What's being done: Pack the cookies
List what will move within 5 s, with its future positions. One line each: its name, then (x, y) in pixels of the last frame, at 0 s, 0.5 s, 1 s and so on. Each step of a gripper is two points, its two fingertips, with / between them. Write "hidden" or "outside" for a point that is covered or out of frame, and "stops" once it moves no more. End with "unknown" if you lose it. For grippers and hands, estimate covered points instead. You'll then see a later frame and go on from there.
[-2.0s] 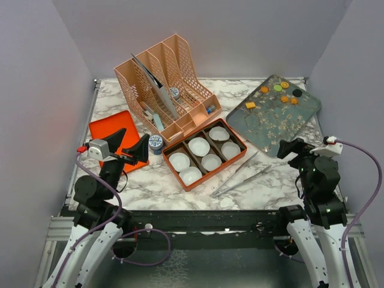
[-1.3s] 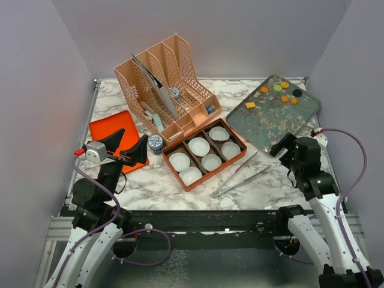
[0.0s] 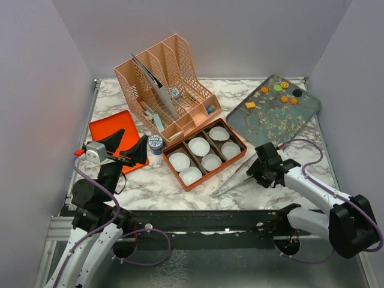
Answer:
metal tongs: (241, 176) (243, 181) (247, 173) (245, 162) (239, 157) (237, 156) (234, 154) (228, 148) (224, 139) (222, 137) (222, 136)
robot's left gripper: (124, 129)/(146, 135) (145, 131)/(164, 138) (167, 138)/(182, 142) (197, 149)/(210, 151) (218, 148)/(229, 150) (228, 143)/(235, 143) (229, 141)/(232, 141) (220, 136)/(223, 134) (214, 128)/(216, 126) (212, 128)/(213, 124) (212, 127)/(213, 124)
robot's right gripper: (249, 173)/(258, 181) (255, 178)/(256, 178) (261, 168)/(261, 168) (254, 151)/(254, 151) (246, 146)/(246, 146) (240, 143)/(241, 143) (236, 142)/(241, 142) (232, 140)/(249, 137) (222, 146)/(238, 140) (216, 149)/(234, 143) (215, 149)/(230, 142)

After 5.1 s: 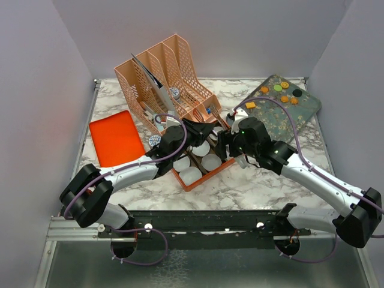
metal tongs: (222, 136) (222, 138) (222, 139) (222, 140) (222, 139) (226, 134) (240, 124) (257, 116) stops
robot's left gripper: (212, 127)/(213, 123) (212, 128)/(213, 124) (208, 135)/(212, 125) (209, 135)/(214, 126) (210, 135)/(214, 126) (190, 132)/(200, 121) (147, 118)/(169, 117) (135, 127)/(160, 132) stops
robot's right gripper: (215, 148)/(230, 142) (218, 147)/(227, 144) (219, 149)/(225, 146) (219, 151)/(226, 148) (219, 151)/(226, 147) (222, 141)/(228, 139) (239, 131)/(246, 129) (255, 127)/(264, 126) (258, 123)/(269, 121) (257, 121)/(268, 119) (257, 122)/(265, 121)

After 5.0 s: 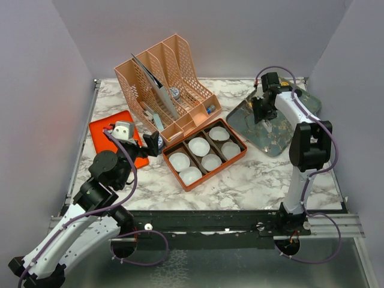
metal tongs: (259, 115) (260, 115) (245, 124) (227, 134) (208, 154) (202, 163) (197, 167) (197, 167) (199, 162) (218, 142) (255, 117)
yellow rectangular biscuit: (251, 105) (253, 105) (234, 111) (212, 119) (189, 142) (185, 155) (179, 158) (179, 161) stops
robot's right gripper: (257, 122)/(265, 121) (258, 123)/(265, 121) (255, 124)/(262, 123) (228, 141)/(235, 137) (207, 164)/(213, 158) (206, 173)/(211, 167) (200, 176)/(205, 170) (200, 178)/(206, 170) (200, 173)/(206, 166) (216, 153)/(223, 148) (252, 126)/(260, 125)

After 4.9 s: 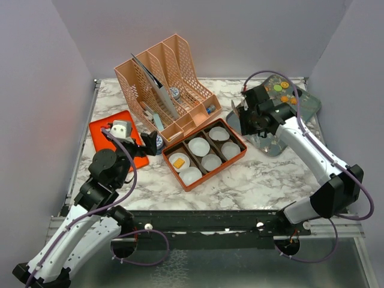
metal tongs: (250, 121) (271, 106) (280, 100) (286, 102) (285, 105) (284, 107) (284, 109) (270, 116) (247, 125) (225, 145) (213, 168)
orange flower cookie: (284, 99) hidden hidden hidden hidden hidden hidden (259, 109) (239, 112) (210, 132) (192, 158)
robot's right gripper: (244, 131)/(252, 129) (268, 117)/(276, 117) (276, 112)/(285, 113) (280, 111)/(289, 113) (278, 112)/(287, 114) (278, 113)/(285, 115) (277, 119)/(284, 121) (264, 126)/(272, 126) (244, 132)/(252, 131) (223, 152)/(229, 149) (215, 179)/(220, 174)

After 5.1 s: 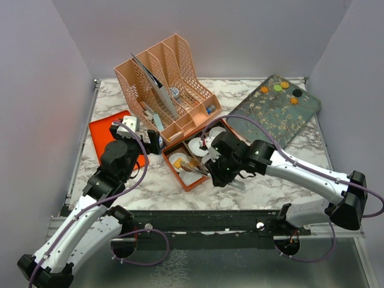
metal tongs: (212, 175) (213, 181) (210, 179) (210, 179) (210, 173) (219, 153) (252, 120) (283, 102) (297, 96) (298, 98) (297, 101)
orange flower cookie: (190, 166) (193, 173) (190, 173) (189, 175) stops
robot's right gripper: (215, 184)/(220, 178) (216, 190)/(221, 184) (213, 189)/(218, 184) (213, 190)/(218, 184) (213, 189)/(218, 183) (215, 163)/(221, 159) (250, 129)/(256, 128) (281, 111)/(287, 112) (290, 104)/(297, 106) (291, 107)/(299, 110) (290, 107)/(298, 110)

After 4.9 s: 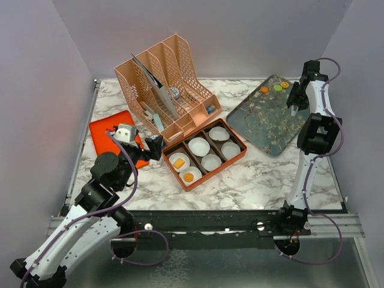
metal tongs: (297, 100) (296, 101) (294, 103) (278, 109) (250, 118) (228, 141) (220, 150) (217, 154) (216, 154) (216, 152) (218, 143)
black round cookie: hidden hidden hidden (274, 98) (241, 103) (213, 126) (203, 137) (199, 142) (199, 144) stops
robot's right gripper: (290, 108)/(298, 110) (289, 108)/(296, 110) (290, 109)/(297, 111) (272, 118)/(280, 119) (246, 126)/(253, 125) (225, 150)/(232, 147) (219, 159)/(225, 156) (216, 162)/(222, 158) (216, 163)/(222, 159) (216, 163)/(223, 158) (218, 150)/(225, 146)

